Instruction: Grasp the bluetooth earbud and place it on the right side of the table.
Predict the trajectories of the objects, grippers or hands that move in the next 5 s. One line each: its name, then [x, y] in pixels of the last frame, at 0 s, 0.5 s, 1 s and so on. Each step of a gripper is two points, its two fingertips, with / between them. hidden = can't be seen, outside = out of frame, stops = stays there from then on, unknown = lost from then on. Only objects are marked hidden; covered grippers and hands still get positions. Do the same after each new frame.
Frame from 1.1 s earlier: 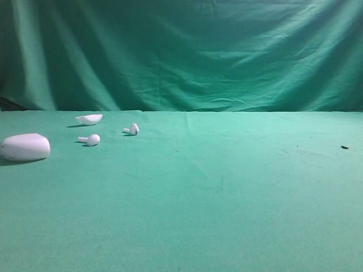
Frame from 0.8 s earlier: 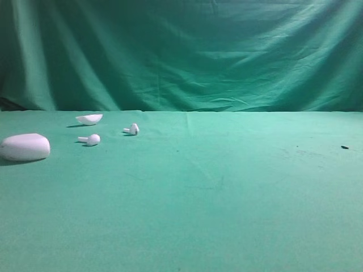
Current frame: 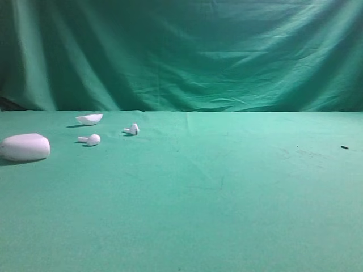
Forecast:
white bluetooth earbud: [132, 129] [132, 129] [132, 129] [132, 129] [132, 129] [132, 129] [132, 129] hidden hidden hidden [351, 33]
black robot gripper: outside outside outside [276, 30]/[286, 30] [157, 80]/[173, 80] [130, 106]/[149, 105] [120, 127]/[142, 125] outside outside outside [345, 49]/[361, 47]

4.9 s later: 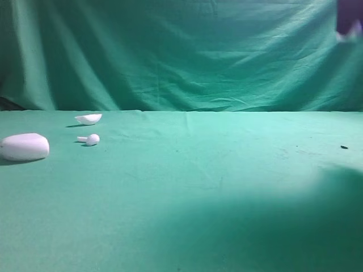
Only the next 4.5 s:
white bluetooth earbud: [351, 33] hidden hidden hidden [362, 143] stops
black robot gripper: [342, 35]/[361, 33] [360, 121]/[362, 120] [361, 145]/[362, 145] [358, 151]/[362, 150] outside outside outside outside outside outside

